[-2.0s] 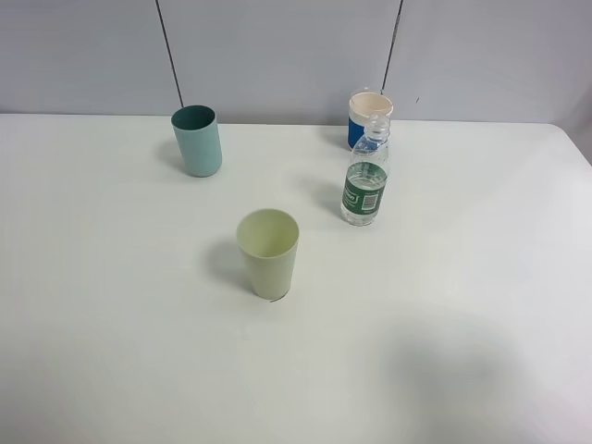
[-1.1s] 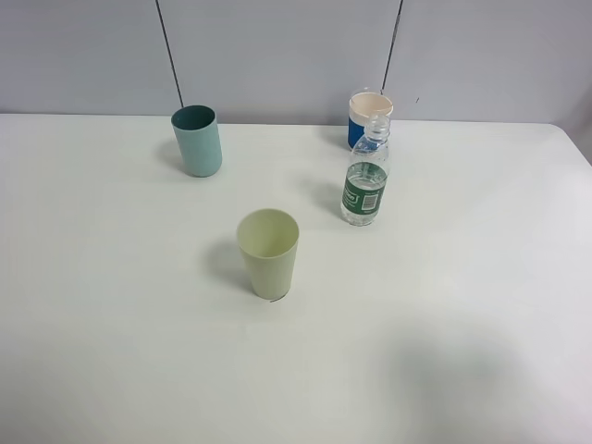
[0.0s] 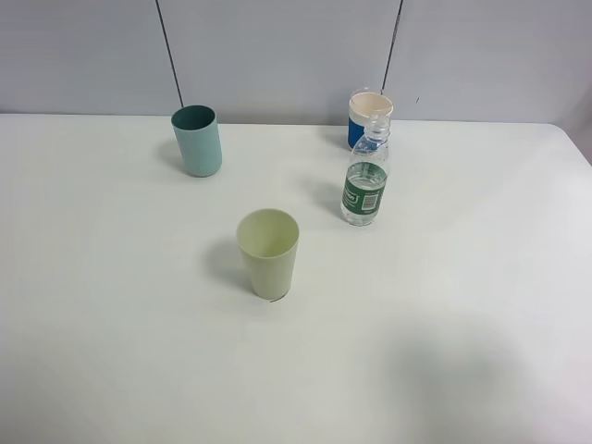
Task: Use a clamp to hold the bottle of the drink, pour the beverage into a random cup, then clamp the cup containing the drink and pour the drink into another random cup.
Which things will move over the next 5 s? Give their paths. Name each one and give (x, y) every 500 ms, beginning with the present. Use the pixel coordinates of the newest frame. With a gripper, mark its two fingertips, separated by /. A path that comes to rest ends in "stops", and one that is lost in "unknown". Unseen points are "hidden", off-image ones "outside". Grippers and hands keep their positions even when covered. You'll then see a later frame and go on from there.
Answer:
black robot gripper: outside outside outside outside outside outside (499, 149)/(504, 138) (420, 185)/(424, 178) (386, 208)/(391, 201) (366, 217)/(377, 208) (354, 211)/(378, 194)

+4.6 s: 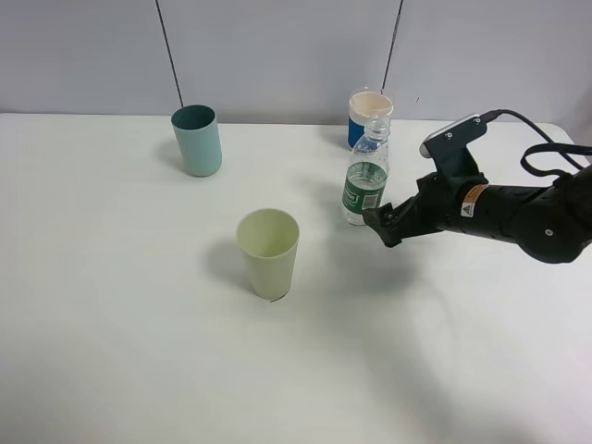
clear water bottle with green label: (366, 173) (367, 173) (367, 172) (366, 172) (365, 173) (364, 169) (365, 152) (366, 135) (337, 120) (306, 111) (294, 126)
black robot gripper: (364, 217)/(376, 209) (352, 210)/(378, 192) (341, 204)/(380, 176) (337, 198)/(378, 170) (337, 194)/(372, 171) (339, 188)/(368, 170) (339, 172)/(370, 154) (339, 155)/(371, 138) (314, 143)/(345, 123) (288, 137)/(317, 110) (279, 149)/(303, 107)

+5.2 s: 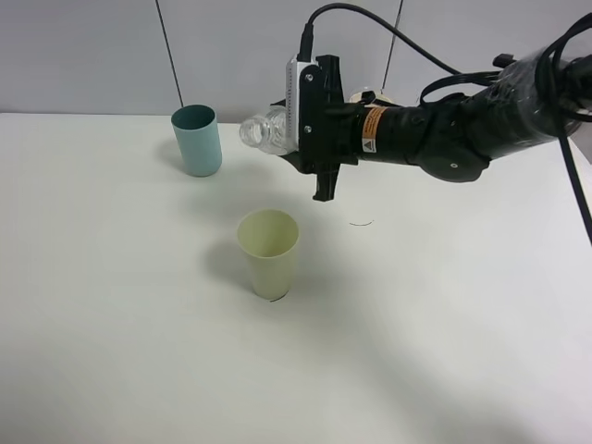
clear water bottle with green label: (285, 130) (277, 135) (271, 139) (269, 141) stops
black robot gripper: (278, 153)/(275, 105) (285, 151)/(265, 109) (290, 146)/(256, 113) (292, 142)/(253, 115) (293, 136)/(253, 115) (293, 128)/(251, 115) (293, 126)/(249, 115) (293, 125)/(249, 114) (293, 124)/(248, 114) stops

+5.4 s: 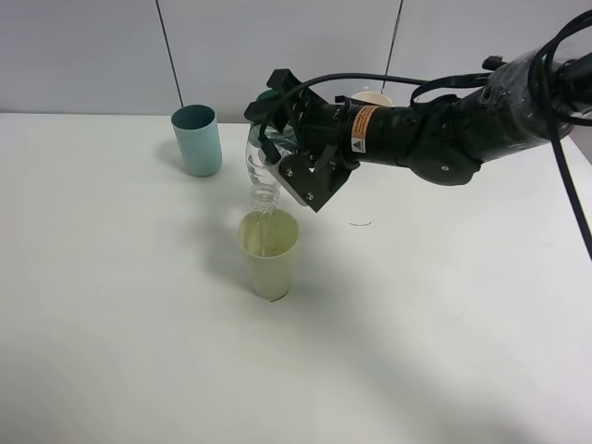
clear water bottle with green label: (268, 144) (266, 143) (263, 142) (260, 141) (258, 138) (261, 125) (281, 94) (315, 91) (360, 112) (375, 122) (385, 130)
black robot gripper: (292, 117)/(246, 113) (289, 112)/(240, 112) (285, 107)/(235, 111) (284, 105)/(231, 111) (282, 106)/(230, 107) (276, 116)/(248, 92) (261, 116)/(295, 91) (288, 118)/(330, 100) (326, 136)/(368, 120) (339, 145)/(379, 126) (350, 154)/(389, 134)

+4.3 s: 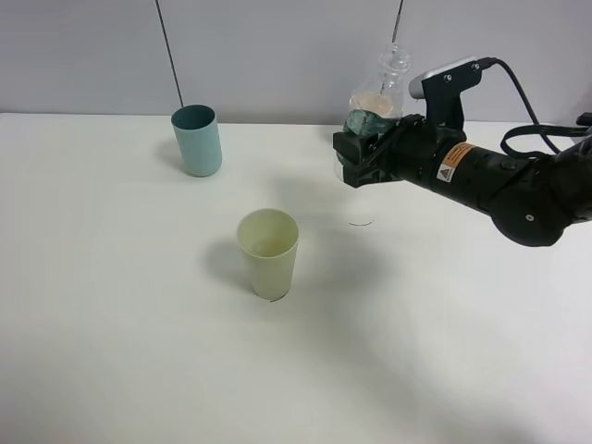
clear water bottle with green label: (370, 118) (380, 127) (391, 135) (387, 152) (381, 159) (373, 162) (370, 170) (368, 173) stops
black robot gripper: (334, 141)/(375, 122) (345, 150)/(384, 131) (356, 159)/(394, 139) (355, 171)/(392, 153) (350, 177)/(387, 160) (342, 181)/(378, 163) (340, 192)/(376, 171) (339, 192)/(374, 173) (337, 192)/(376, 171) (340, 177)/(383, 156) (349, 156)/(397, 134)

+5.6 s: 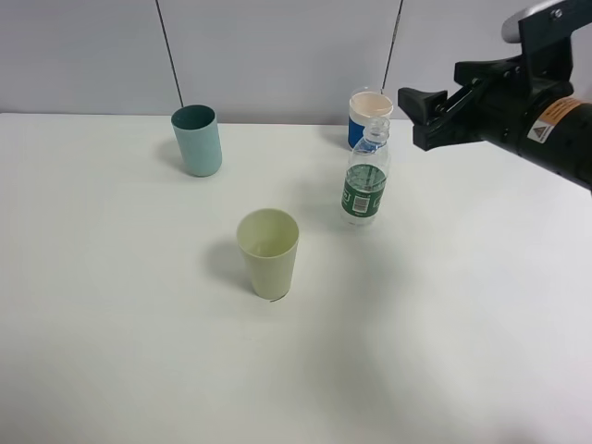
black robot gripper: (400, 97)/(456, 71) (506, 35)/(518, 25) outside outside outside outside outside outside outside outside outside

